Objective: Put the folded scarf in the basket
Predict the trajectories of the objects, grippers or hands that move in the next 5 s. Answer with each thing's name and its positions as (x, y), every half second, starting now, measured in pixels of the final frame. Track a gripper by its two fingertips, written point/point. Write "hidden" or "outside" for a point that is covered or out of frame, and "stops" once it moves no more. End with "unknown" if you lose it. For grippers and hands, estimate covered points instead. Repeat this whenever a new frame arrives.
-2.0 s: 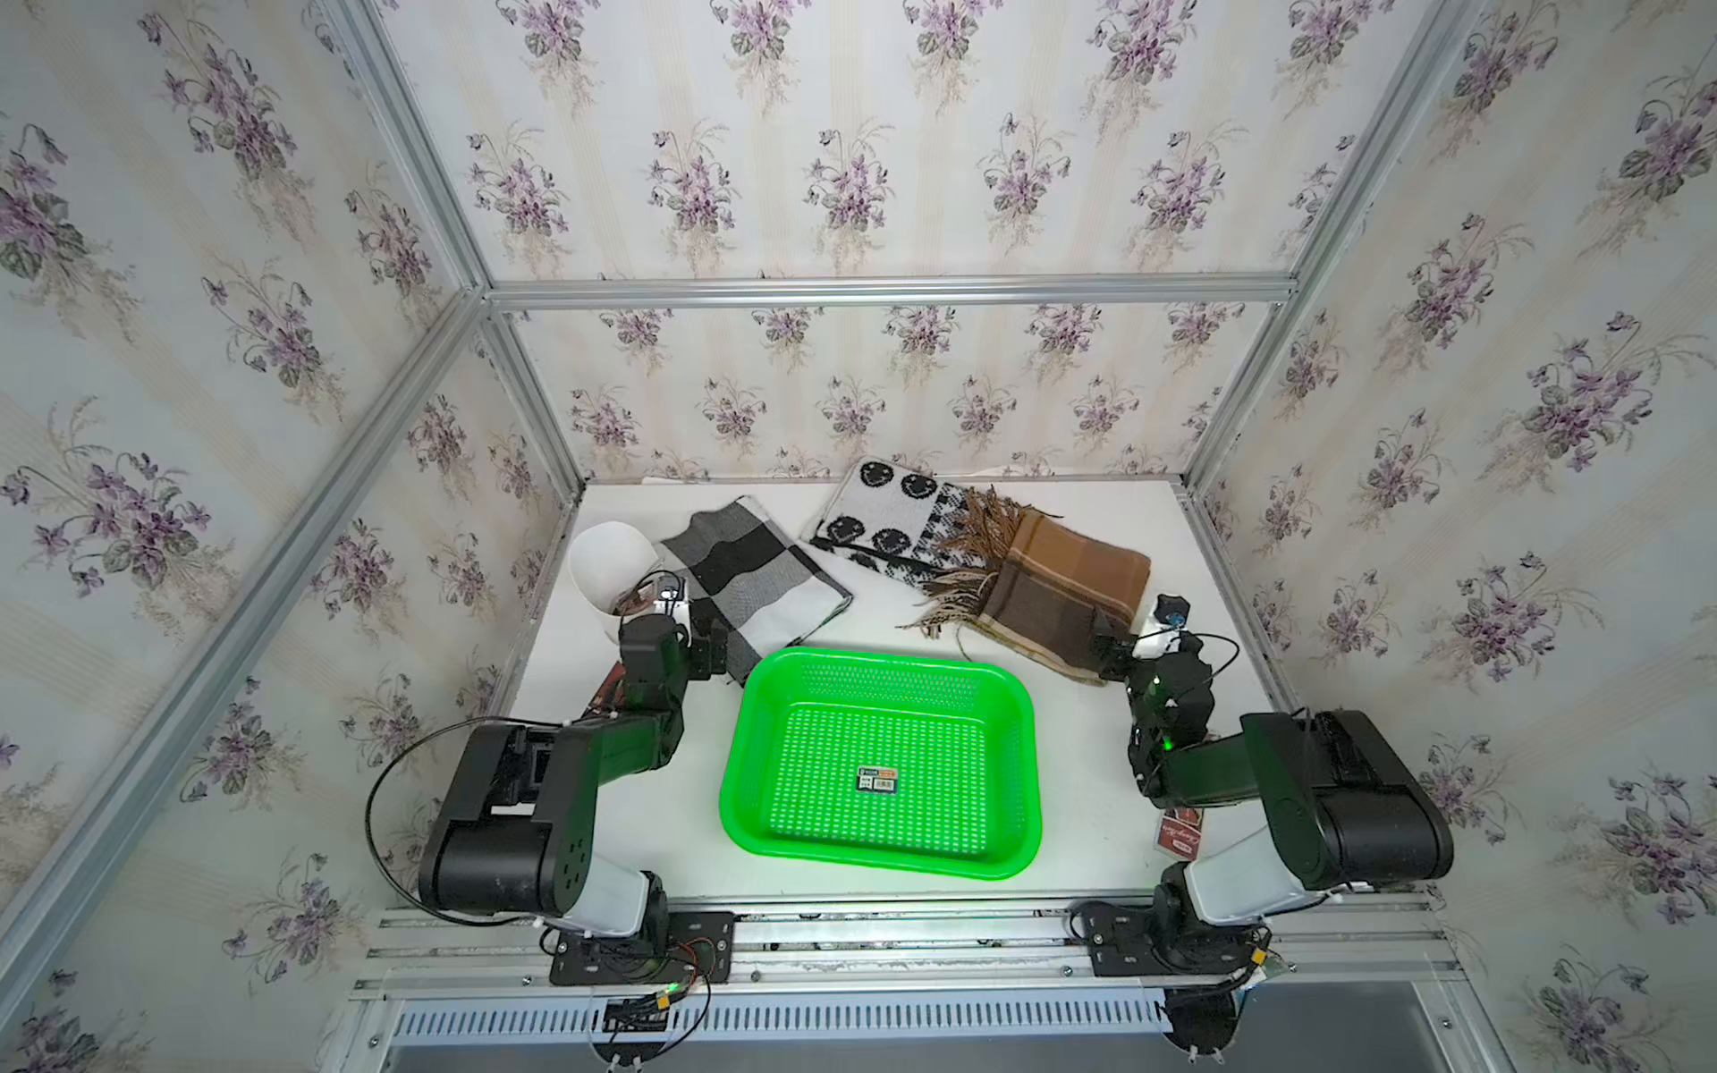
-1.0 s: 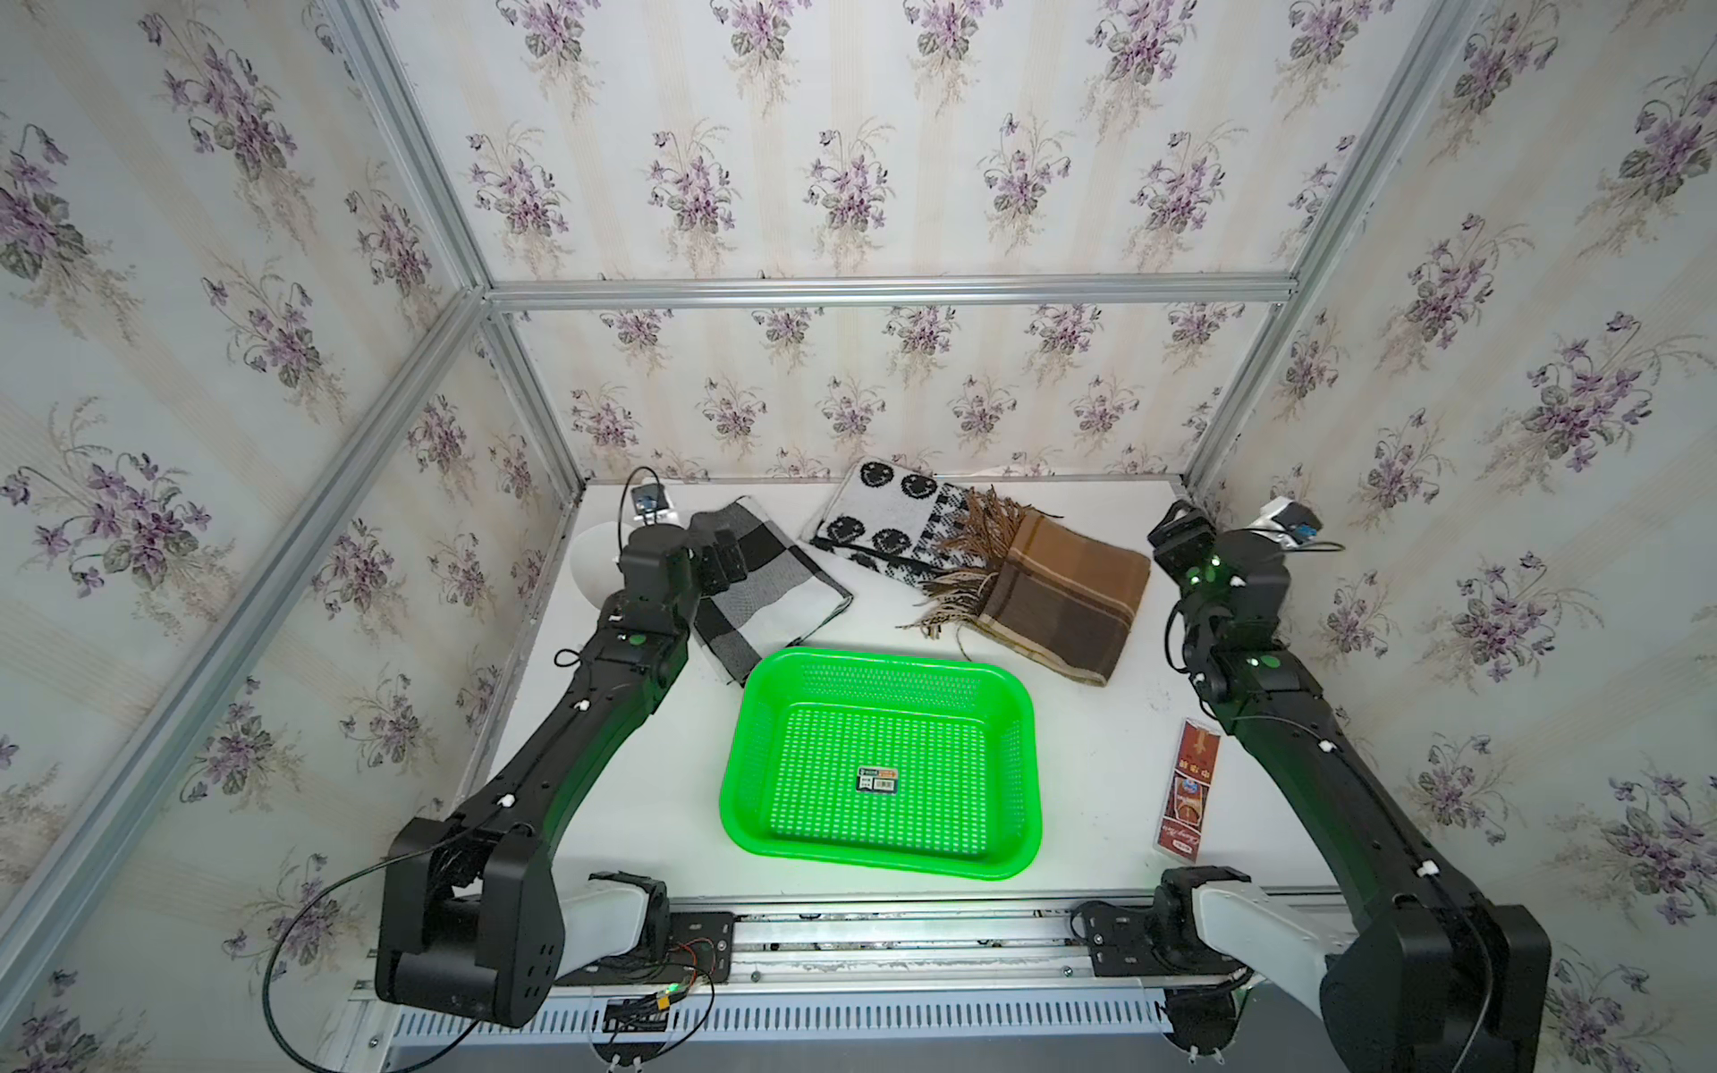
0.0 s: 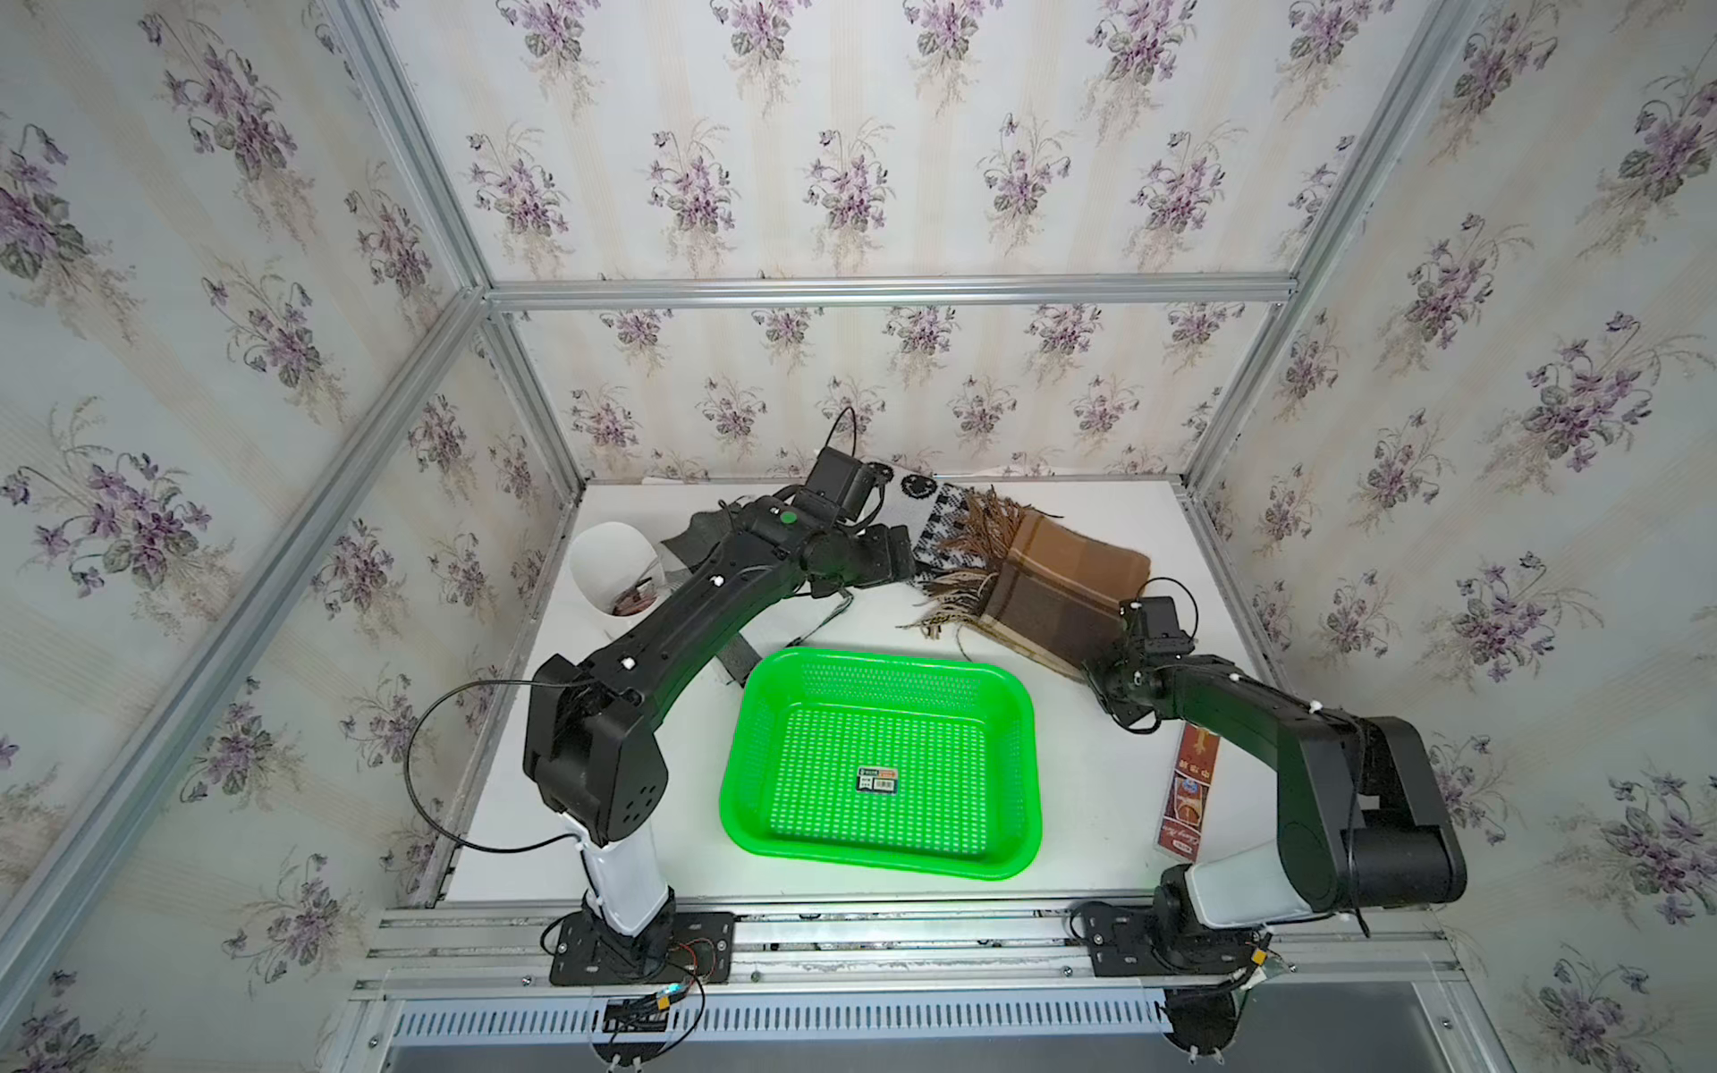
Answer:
brown plaid fringed scarf: (1052, 585) (1092, 612) (1097, 617) (1103, 609) (1100, 604) (1100, 604) (1097, 611) (1099, 640) (1105, 646) (1089, 636) (1081, 646)
robot's left gripper: (855, 579)/(914, 566) (944, 581)/(1000, 574) (1002, 605)/(1054, 603) (1004, 581)/(1057, 581) (992, 538)/(1049, 537) (983, 549)/(1038, 549) (985, 551)/(1040, 551) (999, 578)/(1050, 582) (1017, 611)/(1045, 614) (1016, 625)/(1017, 626) (985, 651)/(1005, 652)
robot's right gripper: (1090, 675)/(1096, 686) (1177, 688)/(1178, 689) (1180, 700)/(1180, 701) (1187, 626)/(1210, 654) (1120, 663)/(1148, 704) (1093, 663)/(1108, 703) (1092, 665)/(1092, 666) (1131, 708)/(1133, 710) (1146, 711)/(1148, 714) (1149, 688)/(1151, 689) (1146, 675)/(1170, 696)

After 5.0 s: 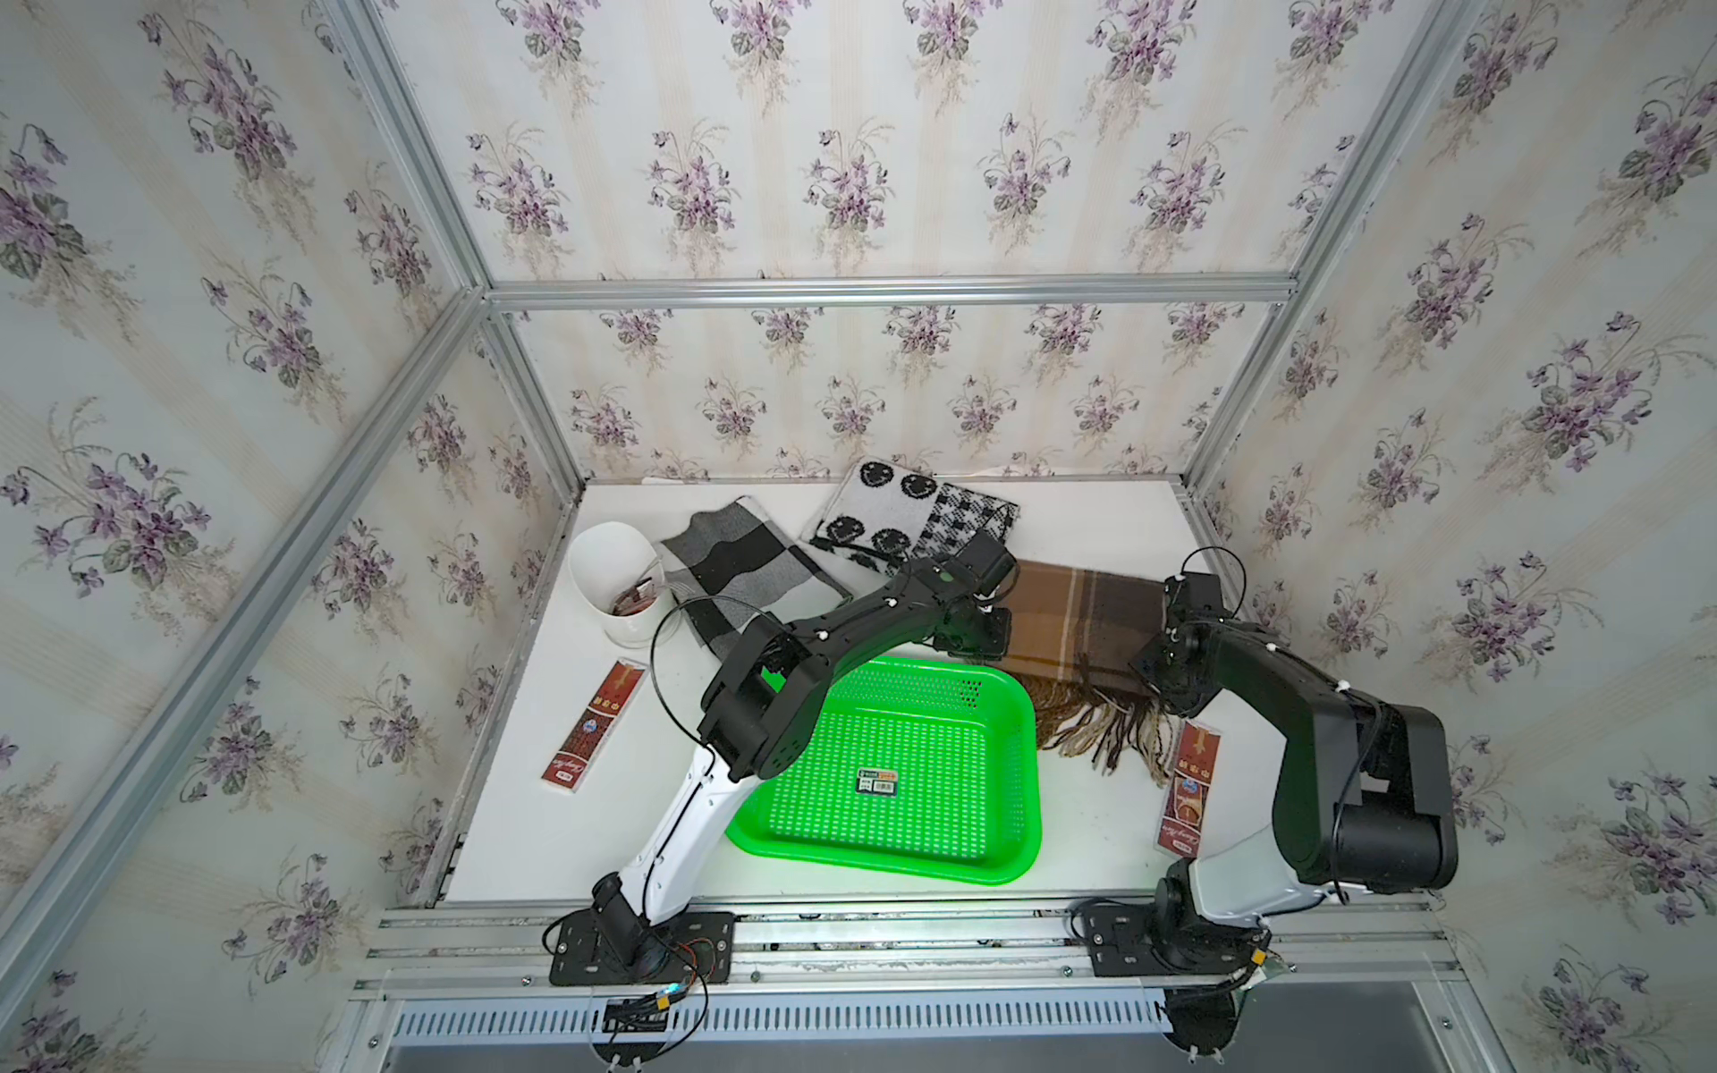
brown plaid fringed scarf: (1081, 646) (1081, 646) (1080, 646) (1079, 646) (1077, 625) (1074, 589) (1000, 601) (900, 668) (878, 720) (879, 753) (884, 765)
robot's left gripper: (985, 651)/(1005, 652) (992, 593)/(1035, 593) (983, 624)/(1025, 625) (1010, 622)/(1027, 622) (1041, 595)/(1044, 595) (1037, 550)/(1040, 550) (932, 560)/(935, 560) (828, 636)/(831, 637) (797, 701)/(800, 701) (802, 734)/(805, 734) (805, 754)/(808, 754)
robot's right gripper: (1146, 675)/(1170, 696) (1153, 625)/(1185, 650) (1130, 632)/(1158, 656) (1139, 638)/(1145, 643) (1148, 624)/(1150, 626) (1152, 571)/(1155, 573) (1058, 564)/(1060, 566) (949, 632)/(952, 634) (943, 695)/(945, 696) (954, 734)/(956, 736) (957, 752)/(959, 753)

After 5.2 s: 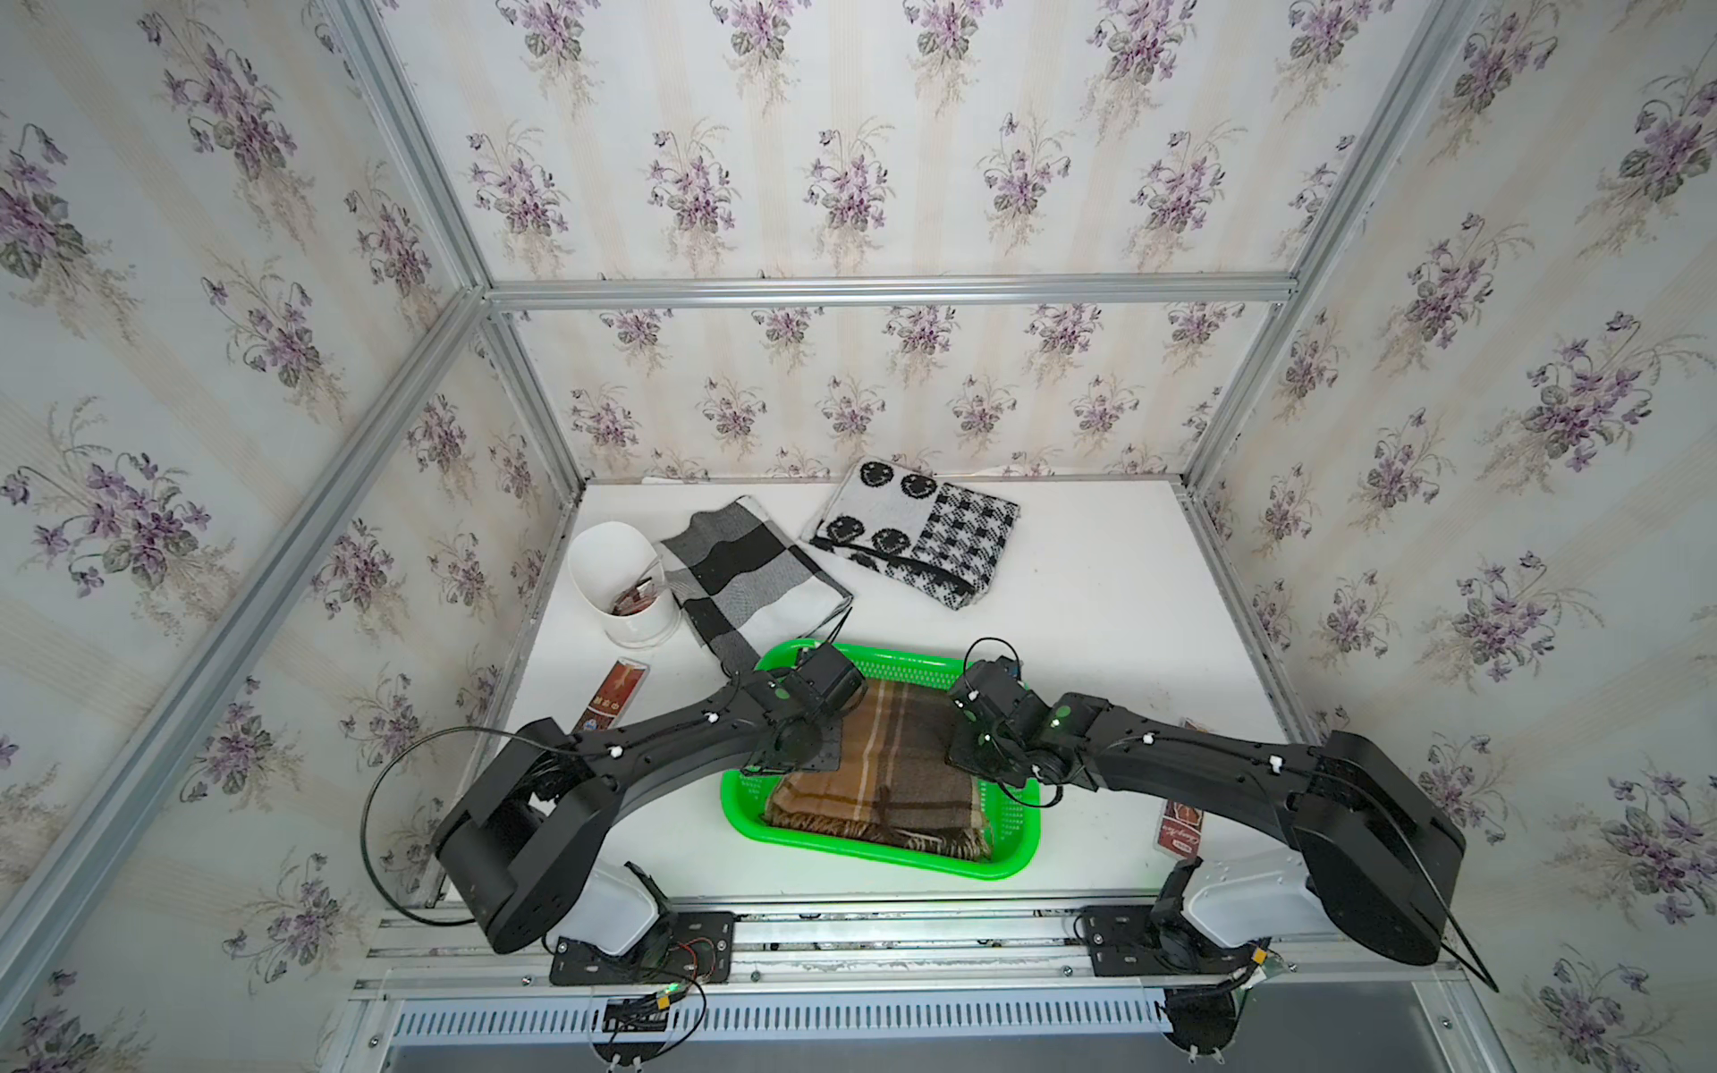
smiley and houndstooth scarf: (915, 531) (915, 531) (915, 531) (915, 531) (915, 531) (922, 534) (961, 553) (1014, 582) stops
robot's left gripper: (807, 754)/(810, 754) (791, 767)/(820, 770) (797, 699)/(848, 700) (779, 586)/(827, 578) (796, 583)/(841, 575) (796, 585)/(839, 576) (807, 579)/(852, 570) (898, 566)/(936, 564) (903, 569)/(946, 569) (918, 577)/(956, 576) (950, 579)/(951, 579)
robot's right gripper: (957, 751)/(960, 752) (971, 744)/(1006, 757) (964, 683)/(1000, 697) (1008, 562)/(1040, 590) (961, 571)/(986, 599) (957, 582)/(963, 592) (1037, 613)/(1039, 615) (1084, 606)/(1109, 625) (1099, 595)/(1125, 619) (1074, 592)/(1098, 616) (1069, 602)/(1069, 603)

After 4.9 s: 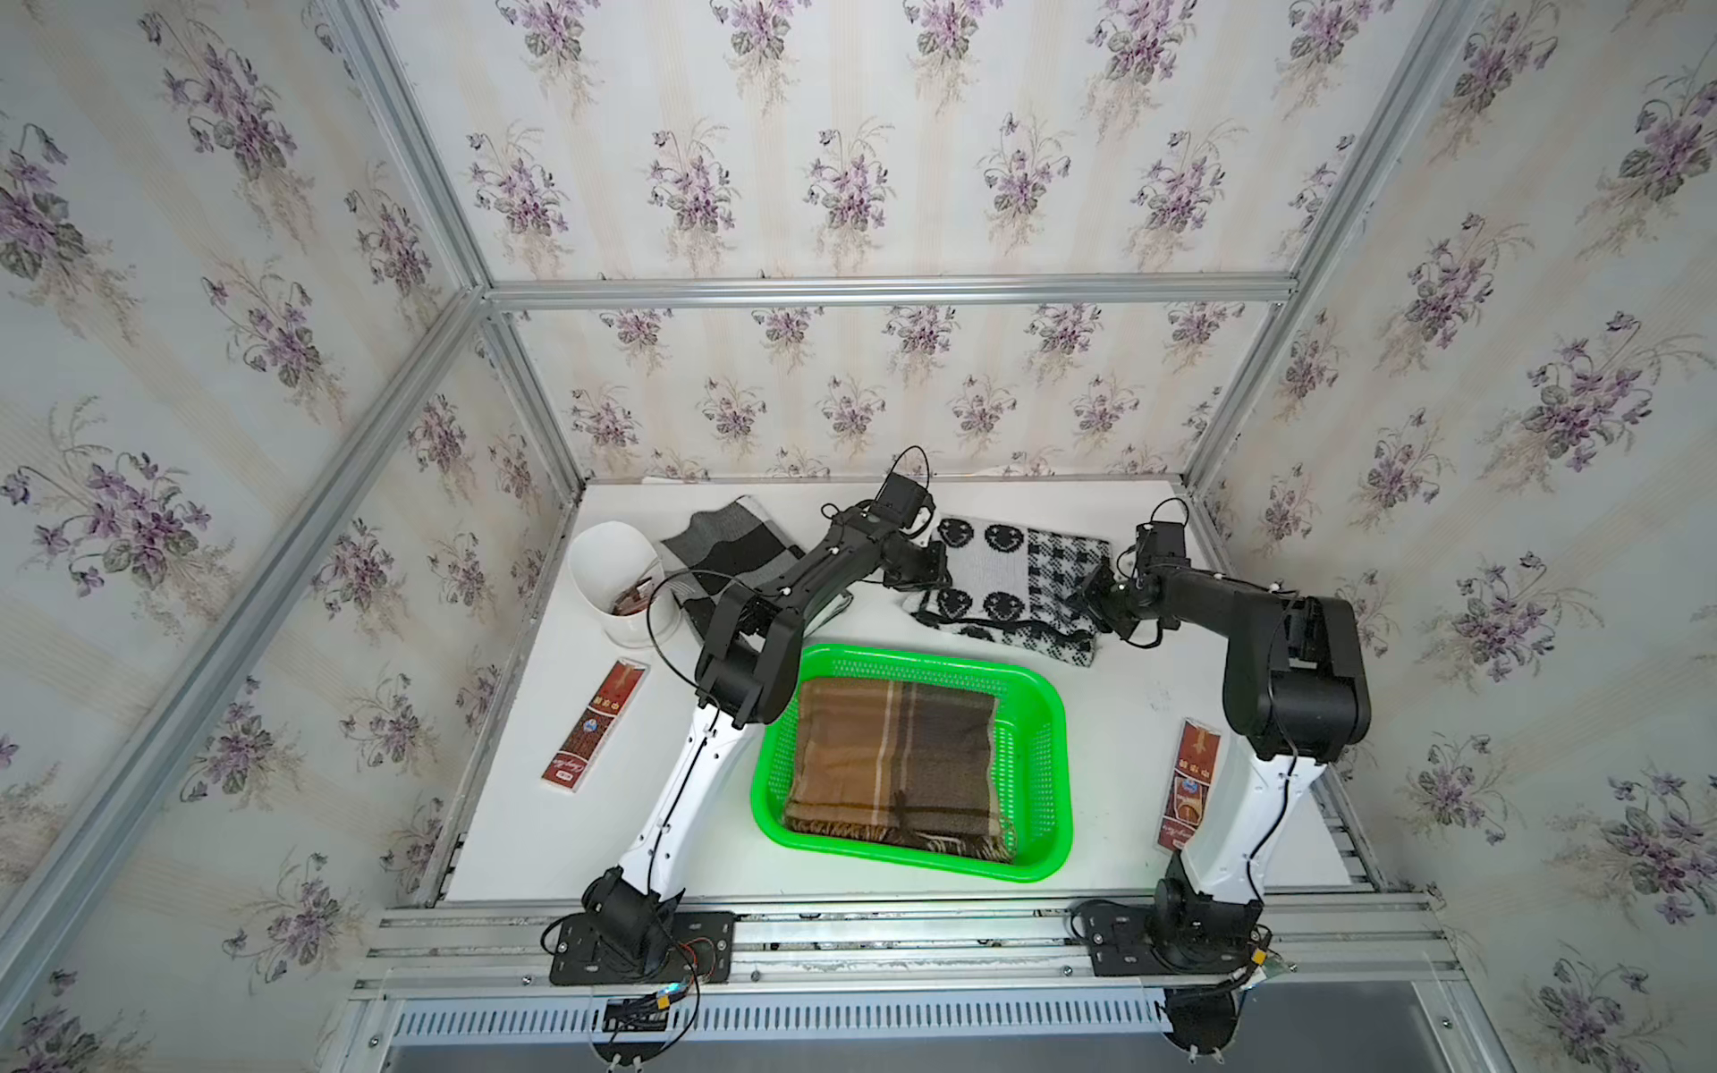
smiley and houndstooth scarf: (1014, 585) (1011, 574) (1014, 528) (952, 606) (923, 680) (918, 706) (915, 735) (915, 759) stops
robot's left gripper: (945, 584)/(953, 583) (957, 554)/(960, 554) (950, 513)/(954, 512) (878, 582)/(882, 581) (838, 688)/(843, 688) (825, 719)/(829, 719) (816, 742)/(821, 741) (816, 760)/(821, 760) (812, 766)/(817, 766) (793, 747)/(840, 749) (754, 661)/(808, 655)
robot's right gripper: (1065, 602)/(1072, 609) (1069, 579)/(1072, 581) (1075, 533)/(1077, 536) (1016, 604)/(1019, 607) (981, 714)/(985, 716) (993, 731)/(997, 734) (999, 750)/(1003, 752) (1000, 768)/(1004, 770) (1002, 777)/(1006, 779) (994, 764)/(1022, 776) (998, 713)/(1034, 729)

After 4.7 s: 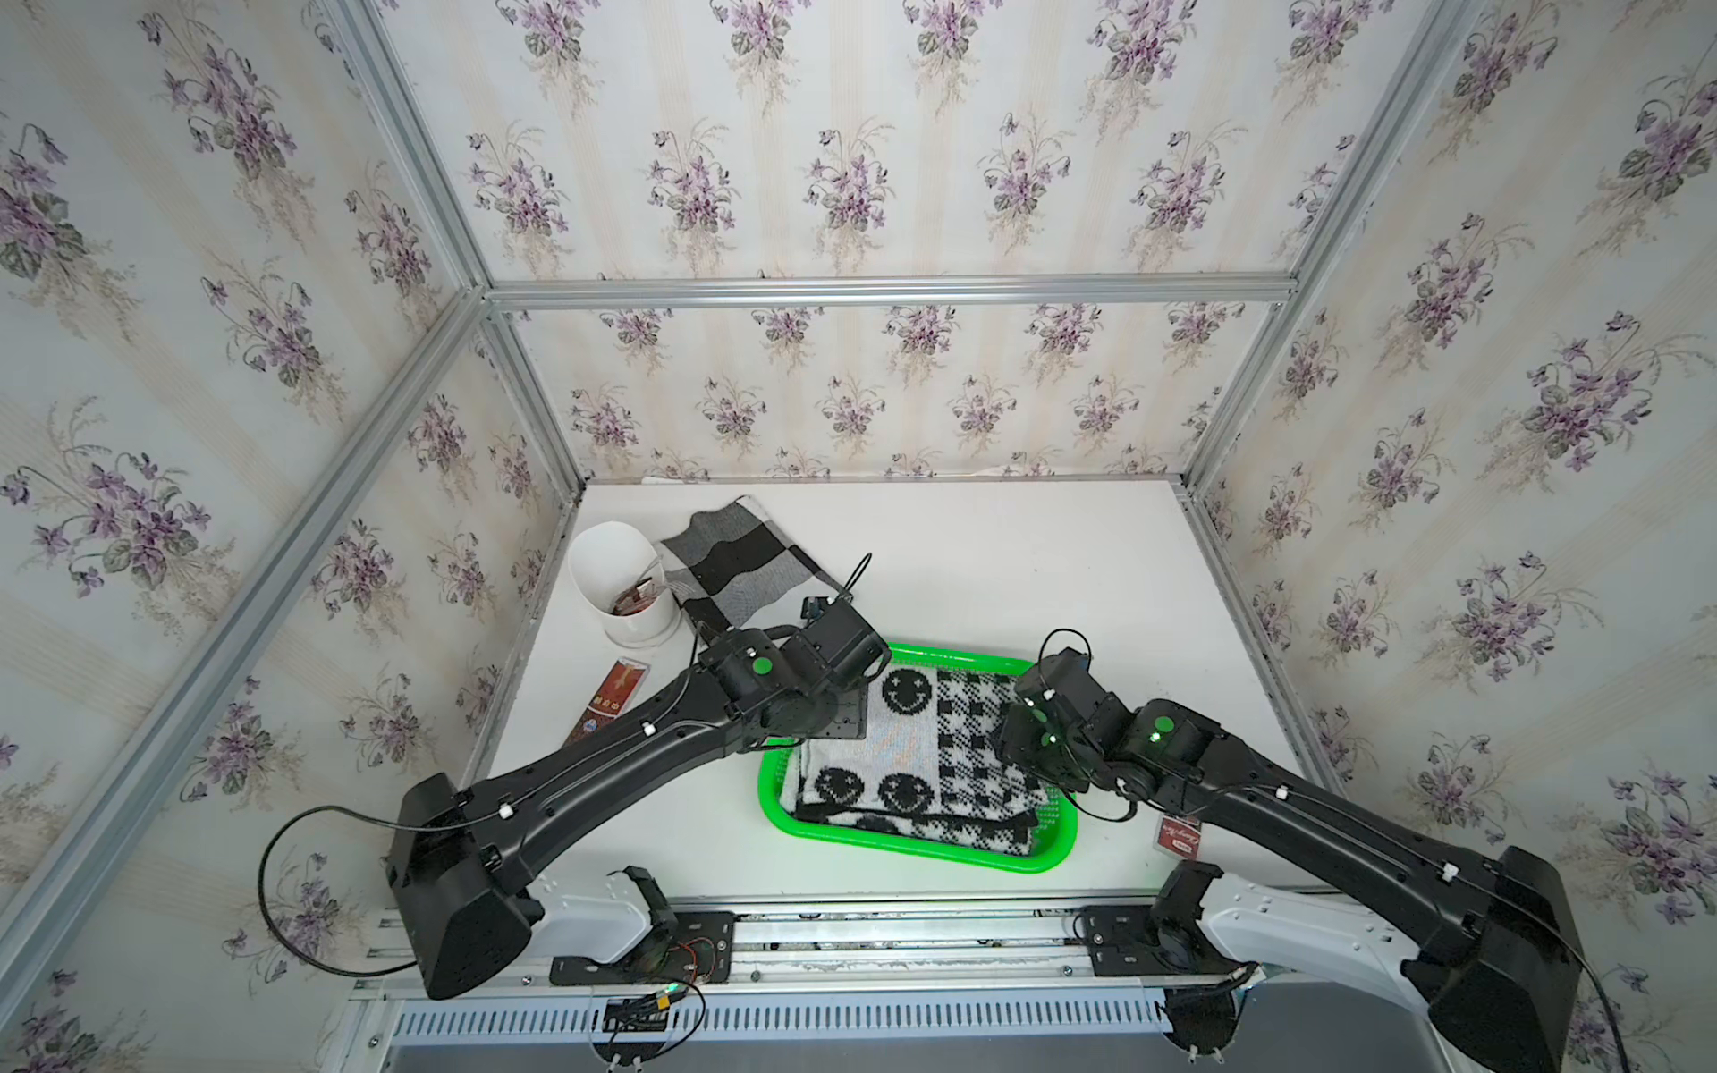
grey block-check scarf: (751, 585) (751, 585) (769, 578) (796, 569) (818, 569) (820, 569) (843, 571) (880, 575) (915, 579) (915, 578) (918, 564)
robot's left gripper: (804, 711)/(856, 712) (720, 642)/(764, 635) (764, 627)/(793, 624) (846, 595)/(874, 588) (868, 544)/(900, 534) (756, 571)/(793, 559) (737, 562)/(777, 549) (778, 561)/(816, 547) (818, 577)/(848, 568) (854, 572)/(864, 570) (860, 548)/(865, 547)
robot's right gripper: (993, 738)/(1026, 753) (999, 693)/(1035, 708) (991, 657)/(1024, 670) (998, 643)/(1028, 659) (968, 578)/(994, 594) (901, 563)/(924, 575) (904, 573)/(904, 573) (995, 585)/(998, 587) (998, 581)/(1000, 582) (996, 581)/(998, 582) (997, 560)/(1000, 561)

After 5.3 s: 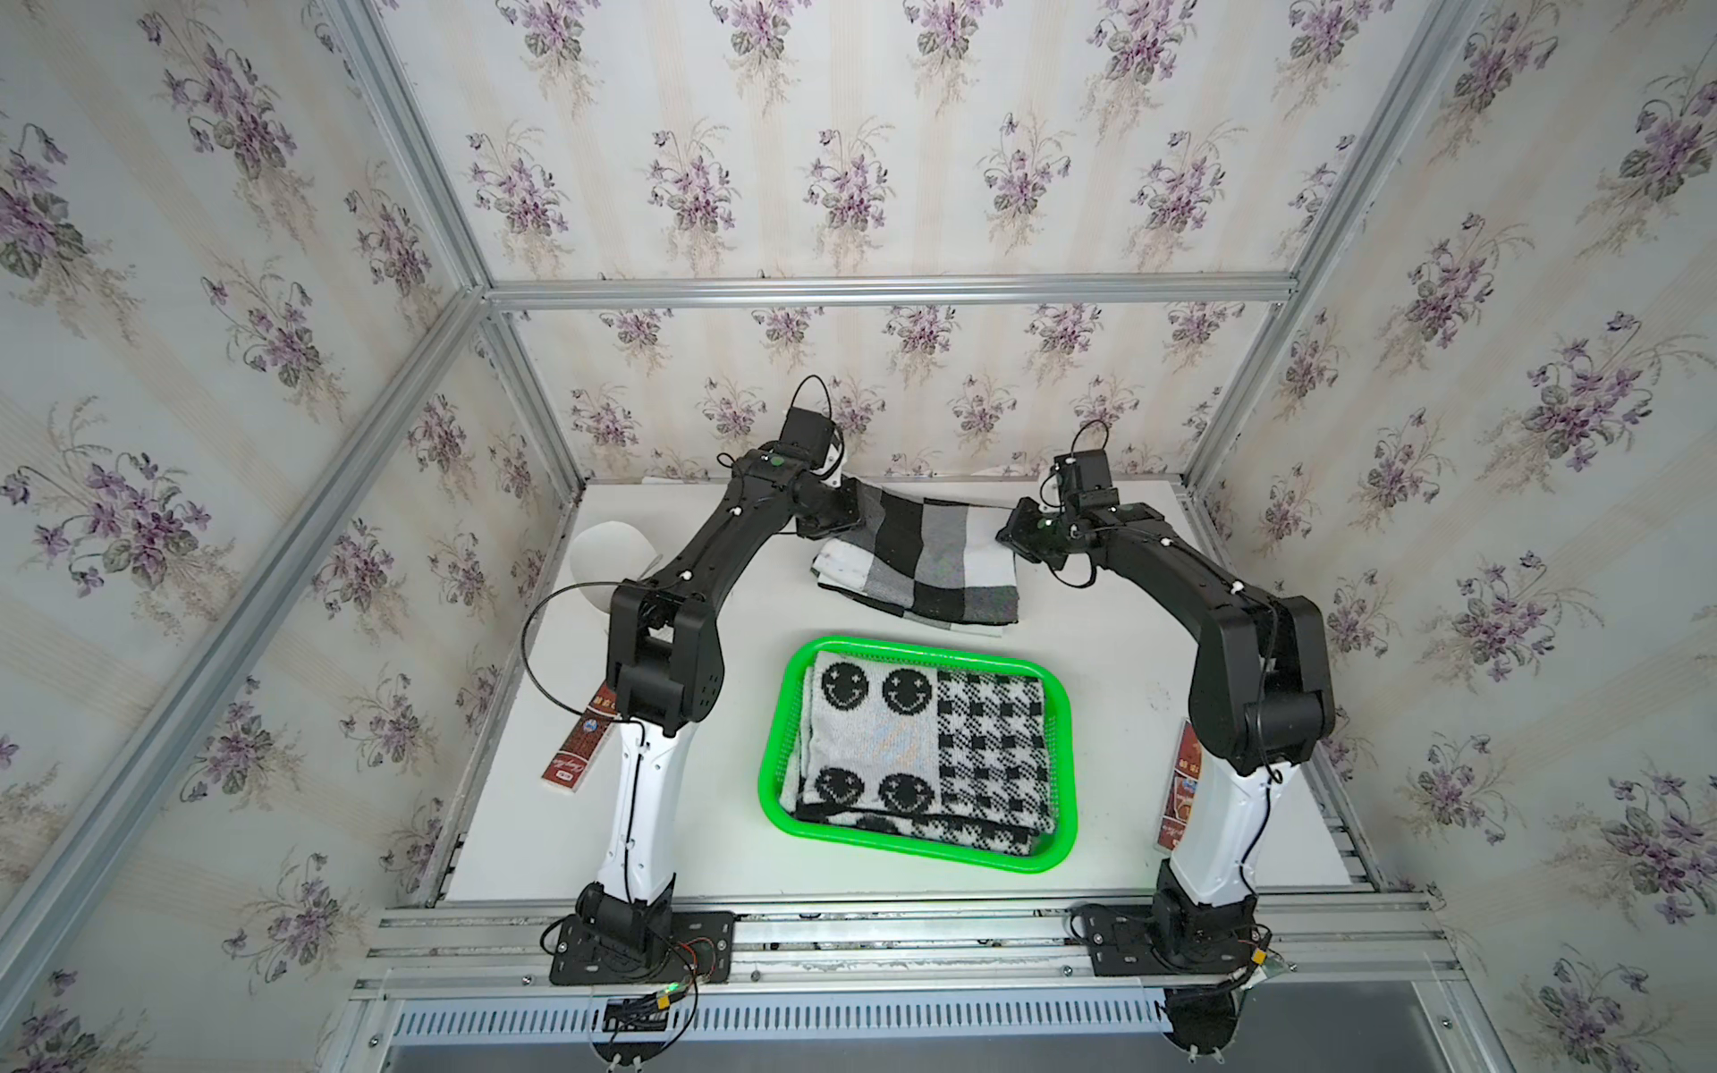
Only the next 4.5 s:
grey block-check scarf: (920, 555) (921, 563) (919, 667) (924, 731) (925, 727) (922, 743) stops
robot's left gripper: (860, 523)/(865, 522) (846, 520)/(852, 519) (826, 656)/(832, 655) (833, 708)/(839, 707) (829, 711)/(835, 710) (826, 732)/(832, 731) (780, 691)/(854, 687) (644, 615)/(727, 609) (628, 665)/(694, 663) (633, 628)/(698, 624)
robot's right gripper: (999, 535)/(1001, 536) (1009, 512)/(1012, 513) (1015, 668)/(1018, 669) (1027, 711)/(1030, 712) (1033, 710)/(1036, 711) (1029, 733)/(1032, 734) (1013, 683)/(1075, 710) (1079, 572)/(1152, 596) (1099, 635)/(1165, 652) (1118, 628)/(1183, 644)

